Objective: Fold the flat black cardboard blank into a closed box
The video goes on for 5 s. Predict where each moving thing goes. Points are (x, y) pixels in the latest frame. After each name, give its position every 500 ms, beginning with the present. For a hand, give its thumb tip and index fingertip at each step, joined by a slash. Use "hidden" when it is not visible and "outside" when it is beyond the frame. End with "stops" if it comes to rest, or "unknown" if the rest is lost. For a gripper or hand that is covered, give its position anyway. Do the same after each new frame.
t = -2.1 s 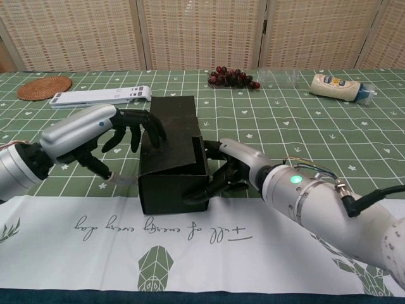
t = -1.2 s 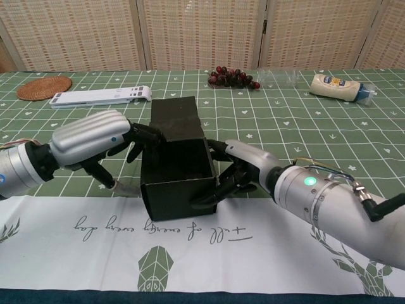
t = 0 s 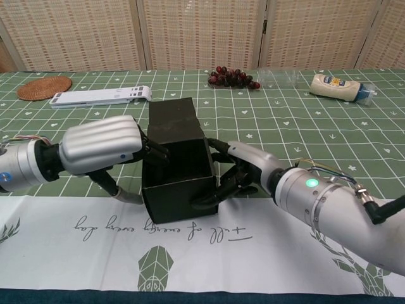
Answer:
black cardboard box: (178, 163) (185, 150) (178, 148) (162, 148) (160, 153) (160, 152) (162, 150) (165, 145) (166, 146) (167, 145) (160, 128)
left robot hand: (142, 200)/(169, 161) (135, 189)/(159, 141) (109, 163)/(139, 123) (86, 138)/(108, 86) (74, 144)/(87, 91) (87, 177)/(93, 123) (121, 188)/(119, 138) (134, 180)/(128, 135) (143, 180)/(140, 136) (152, 176)/(144, 133) (143, 159)/(134, 118)
right robot hand: (192, 205)/(200, 145) (196, 188)/(206, 131) (187, 184)/(199, 130) (174, 182)/(187, 130) (192, 170)/(202, 107) (234, 93)/(243, 24) (255, 79)/(265, 10) (271, 78)/(280, 10) (281, 80)/(289, 13) (287, 84)/(295, 21) (274, 102)/(283, 50)

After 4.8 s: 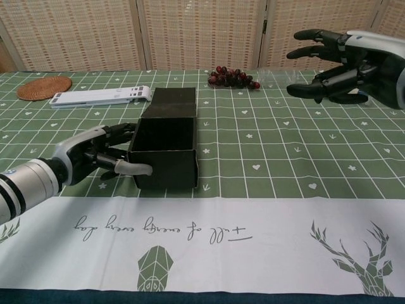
black cardboard box: (166, 141) (153, 107) (175, 115) (176, 119) (168, 129) (159, 137) (155, 148) stops
left robot hand: (152, 170)/(142, 131) (130, 142)/(121, 98) (145, 152)/(142, 98) (149, 168)/(149, 114) (149, 170)/(146, 122) (146, 156)/(135, 118) (134, 167)/(128, 123) (101, 163)/(95, 115) (63, 149)/(66, 94) (47, 142)/(53, 87) (38, 136)/(44, 78)
right robot hand: (287, 89)/(294, 35) (254, 121)/(268, 72) (219, 100)/(227, 64) (202, 88)/(198, 45) (168, 90)/(167, 42) (137, 111)/(139, 59) (139, 132)/(127, 80) (162, 144)/(137, 96) (172, 154)/(147, 113) (172, 155)/(153, 127) (179, 151)/(160, 122)

